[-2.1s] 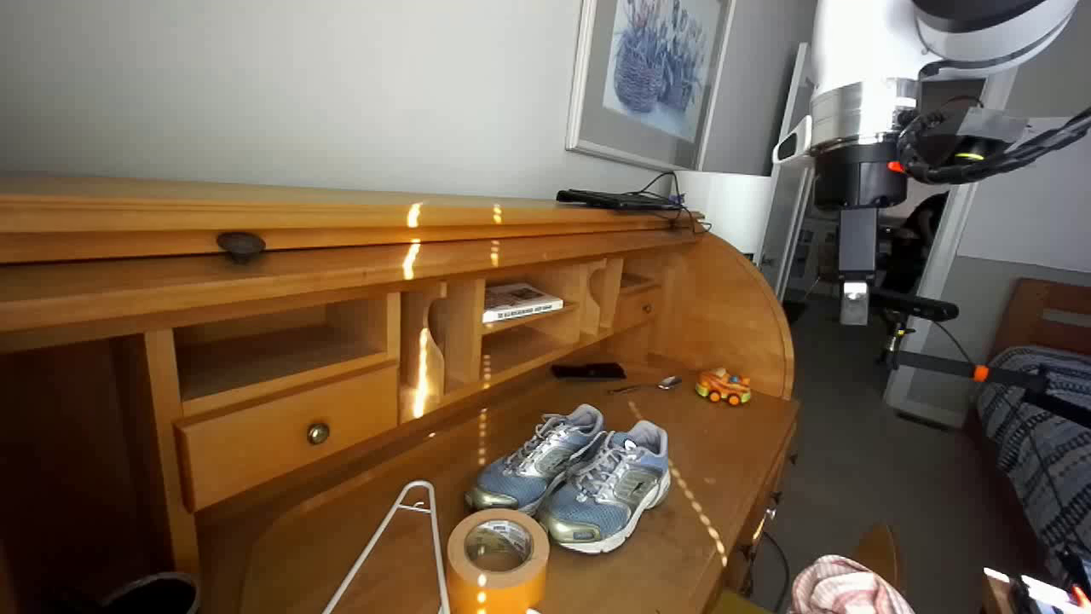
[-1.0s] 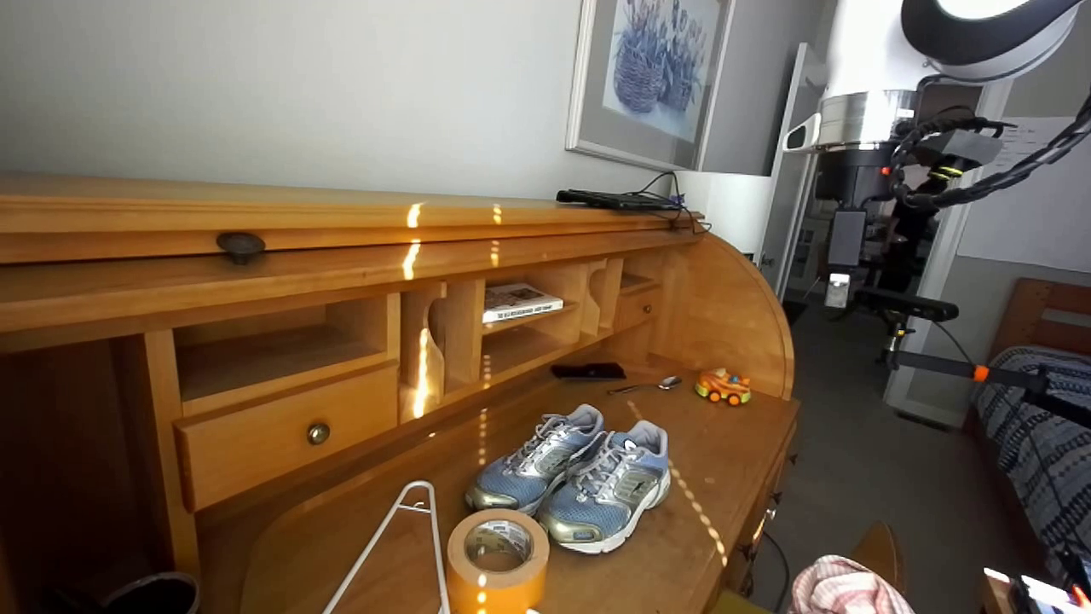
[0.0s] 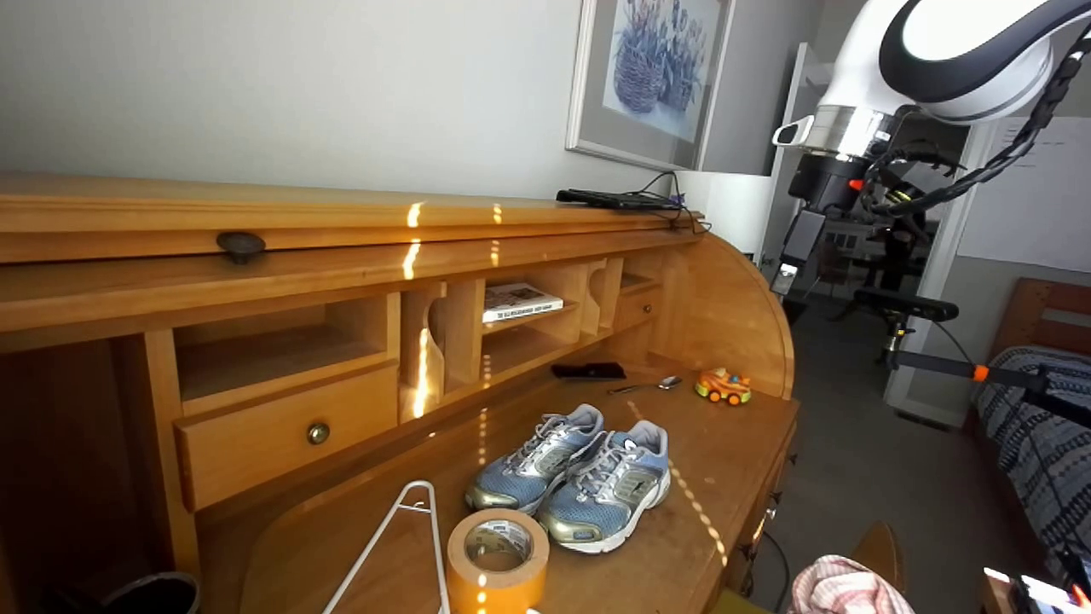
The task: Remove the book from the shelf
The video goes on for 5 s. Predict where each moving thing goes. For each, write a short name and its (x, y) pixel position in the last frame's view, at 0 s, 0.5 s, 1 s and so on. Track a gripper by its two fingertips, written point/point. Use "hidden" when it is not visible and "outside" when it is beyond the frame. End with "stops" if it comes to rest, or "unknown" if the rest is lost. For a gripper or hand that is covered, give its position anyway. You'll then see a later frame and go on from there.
gripper: (782, 282)/(778, 293) (739, 318)/(729, 336) (724, 342)/(713, 360) (711, 360)/(700, 382) (671, 366)/(662, 394) (629, 355)/(622, 385) (628, 330)/(616, 360) (619, 311)/(601, 341) (579, 315)/(557, 344) stops

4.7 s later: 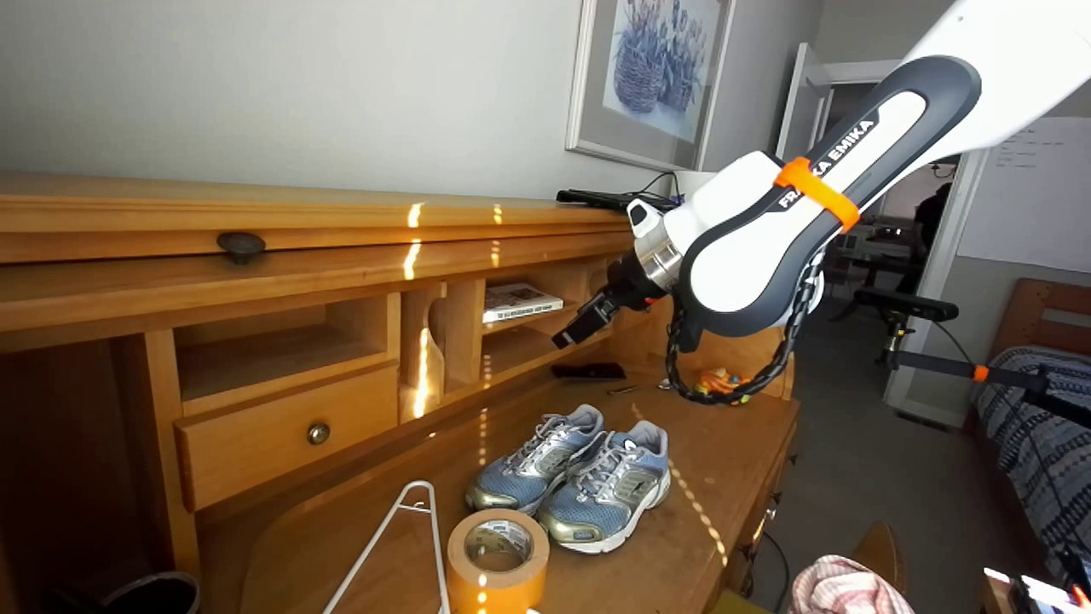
gripper: (579, 317)/(557, 344) (579, 317)/(557, 344) (579, 317)/(557, 344) (579, 316)/(557, 343) (571, 306)/(547, 330) (567, 292)/(541, 312) (572, 292)/(546, 309) (568, 298)/(544, 313) (562, 297)/(541, 313) (559, 298)/(541, 315) (550, 297)/(534, 315)

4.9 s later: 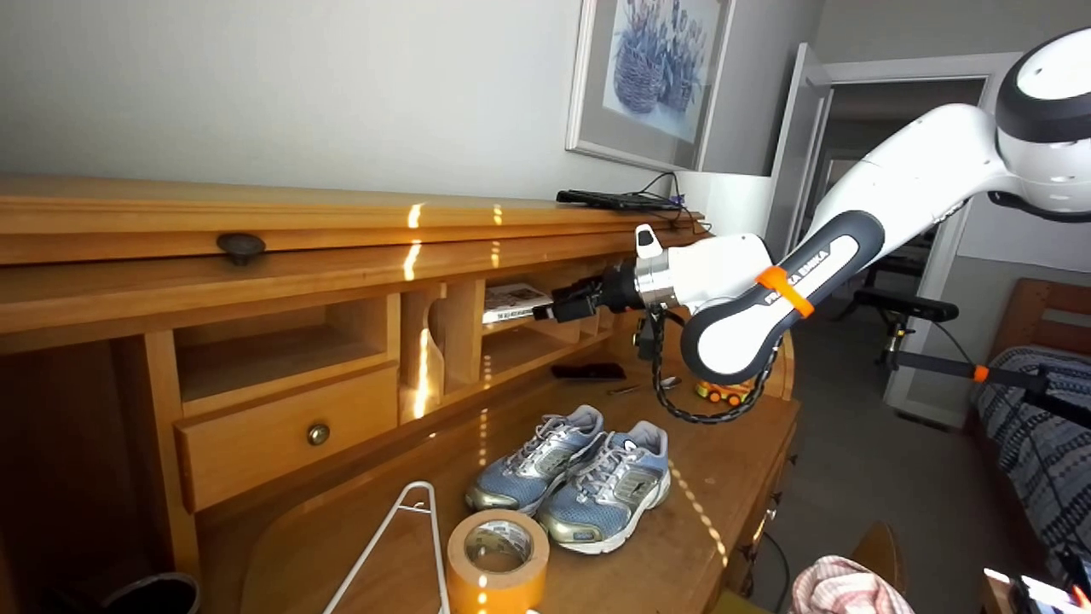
gripper: (551, 297)/(535, 316) (544, 296)/(528, 314) (544, 296)/(527, 313) (552, 308)/(536, 326) (550, 336)/(536, 355) (539, 328)/(527, 347) (530, 313)/(526, 320) (535, 306)/(534, 307) (539, 304)/(539, 304) (534, 302)/(534, 302) (524, 299)/(524, 299)

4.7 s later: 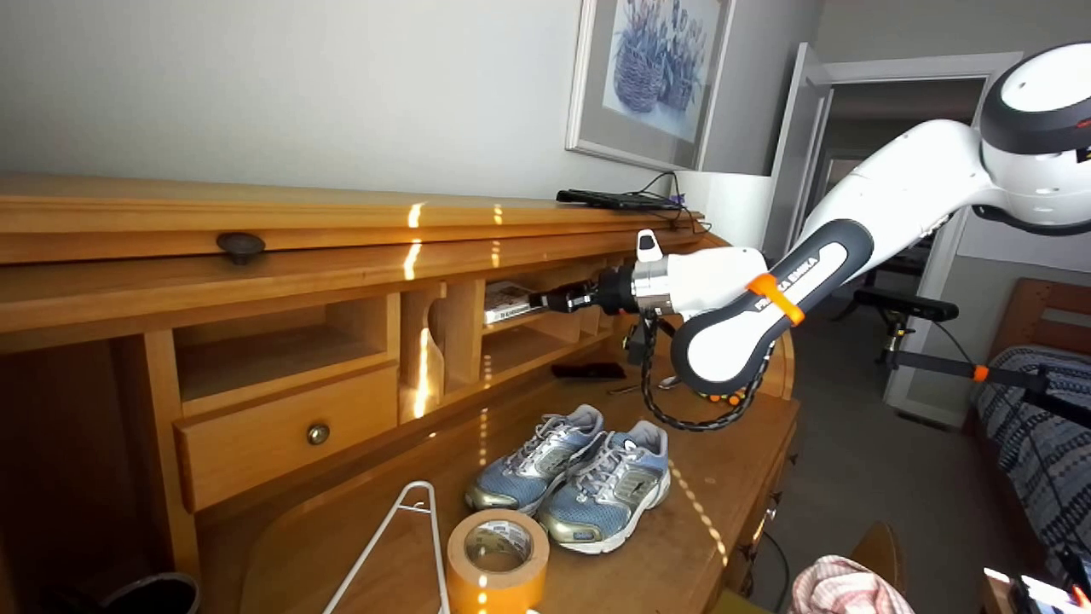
white paperback book: (506, 300) (506, 300) (506, 300) (506, 300) (507, 300) (514, 304) (529, 342) (543, 379) (560, 416) (570, 423) (571, 423)
gripper: (530, 302)/(530, 302) (522, 298)/(522, 298) (519, 297)/(519, 297) (519, 296)/(518, 296) (523, 294)/(522, 294) (529, 295)/(529, 295) (537, 298)/(537, 298) (548, 303)/(548, 303) (568, 349)/(568, 350) (568, 360)/(568, 360) (580, 351)/(575, 354)

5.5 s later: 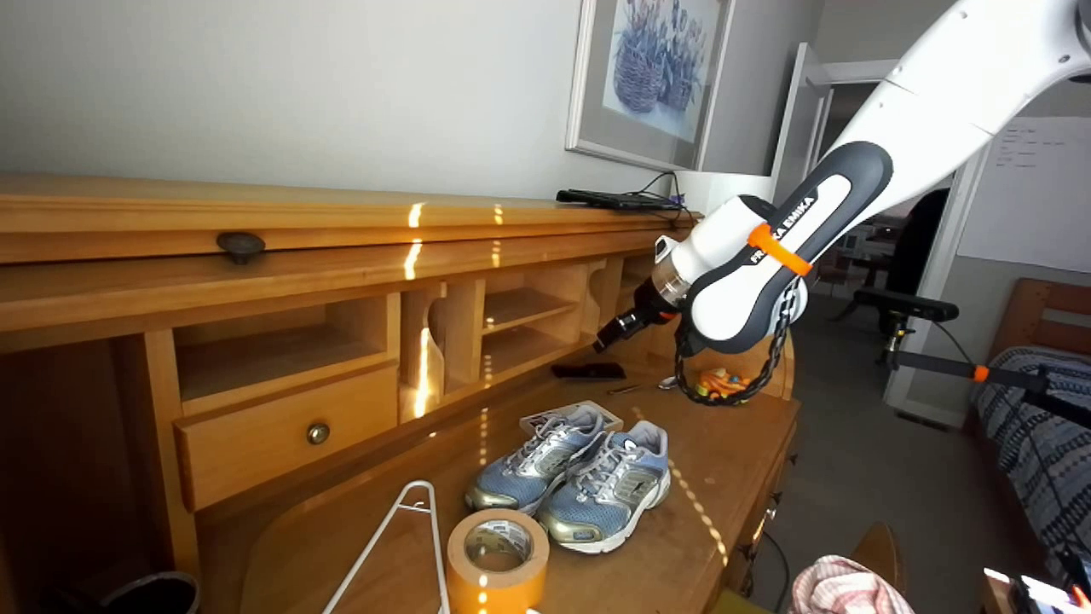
gripper: (621, 336)/(597, 349) (632, 358)/(605, 377) (632, 363)/(604, 382) (629, 351)/(601, 369) (646, 348)/(617, 363) (655, 363)/(623, 373) (650, 375)/(619, 380) (651, 385)/(620, 389) (642, 396)/(611, 399) (633, 405)/(602, 408) (623, 412)/(593, 414)

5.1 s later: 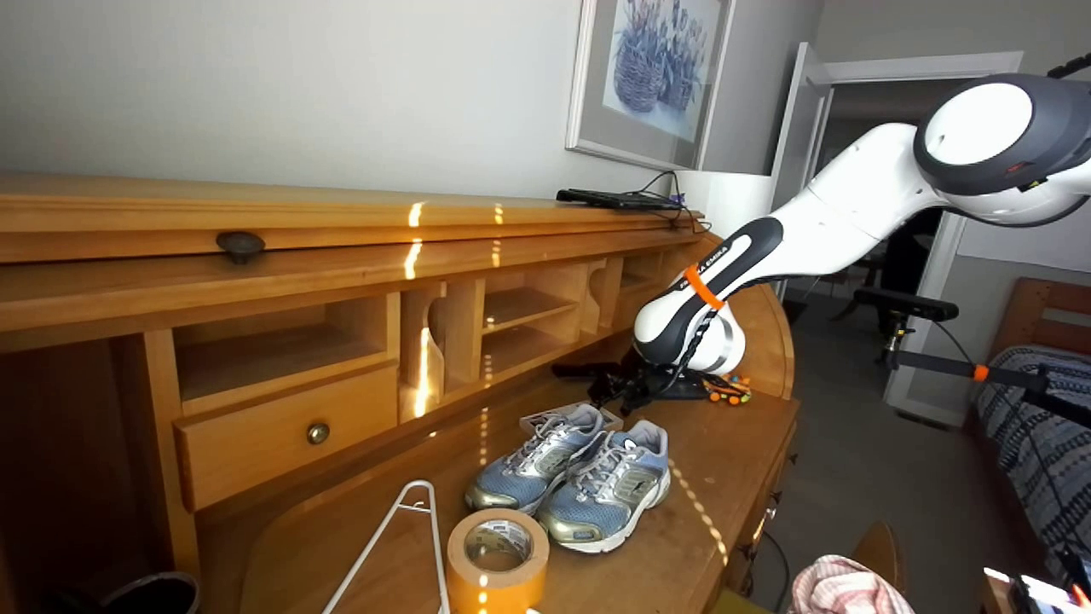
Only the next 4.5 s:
white paperback book: (571, 423) (565, 421) (556, 424) (580, 413) (616, 397) (650, 382) (659, 384) (666, 389) stops
gripper: (623, 414)/(592, 415) (610, 416)/(591, 417) (598, 416)/(593, 416) (600, 405)/(595, 405) (620, 368)/(615, 369) (651, 329)/(649, 333) (676, 314)/(675, 320) (688, 327)/(689, 333) (666, 306)/(664, 332) (691, 293)/(673, 329)

